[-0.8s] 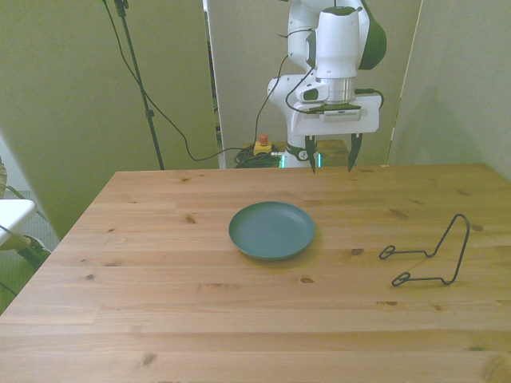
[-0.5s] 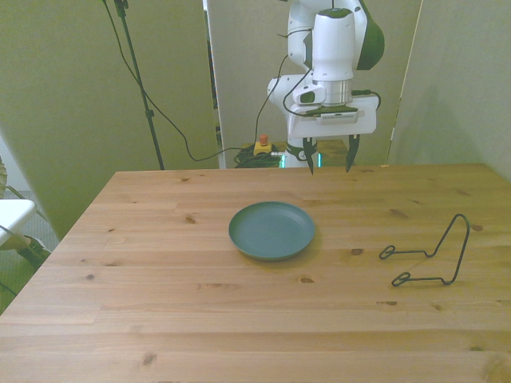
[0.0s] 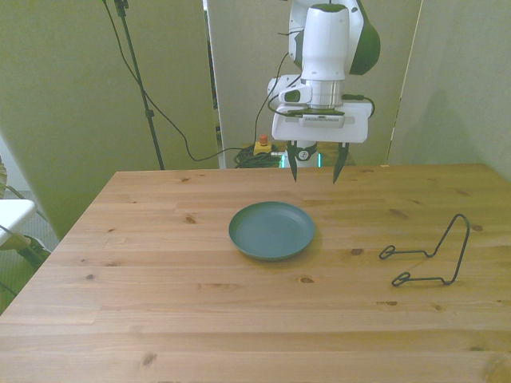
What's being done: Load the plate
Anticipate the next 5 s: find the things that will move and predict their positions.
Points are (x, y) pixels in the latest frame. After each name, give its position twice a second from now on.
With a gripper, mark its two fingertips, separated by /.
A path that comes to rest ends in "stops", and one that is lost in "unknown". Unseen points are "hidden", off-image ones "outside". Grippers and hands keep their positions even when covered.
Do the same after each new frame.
teal plate: (271, 231) (271, 231) (271, 231) (271, 231) (271, 231) (271, 231) (265, 228) (280, 219) (319, 189) (353, 163) (378, 156)
robot gripper: (295, 182)/(334, 184) (291, 207)/(327, 215) (292, 216)/(329, 226) (293, 224)/(329, 235) (292, 227)/(323, 237) (297, 230)/(314, 236) (301, 233)/(306, 234) (319, 219)/(322, 219) (350, 170)/(354, 169) (381, 131)/(384, 128) (404, 118)/(408, 114)

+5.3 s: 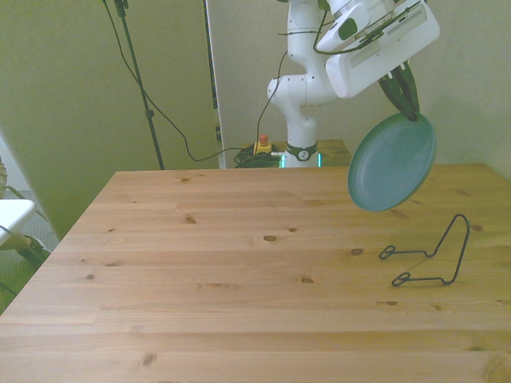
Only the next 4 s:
teal plate: (391, 162) (413, 173) (433, 184) (446, 197) (452, 208) (457, 223) (458, 229) (453, 231) (447, 233)
robot gripper: (414, 120)/(418, 117) (434, 129)/(437, 126) (452, 139)/(455, 136) (464, 150)/(467, 147) (467, 161)/(470, 157) (472, 175)/(474, 171) (473, 182)/(476, 178) (468, 184)/(470, 181) (461, 186)/(463, 183)

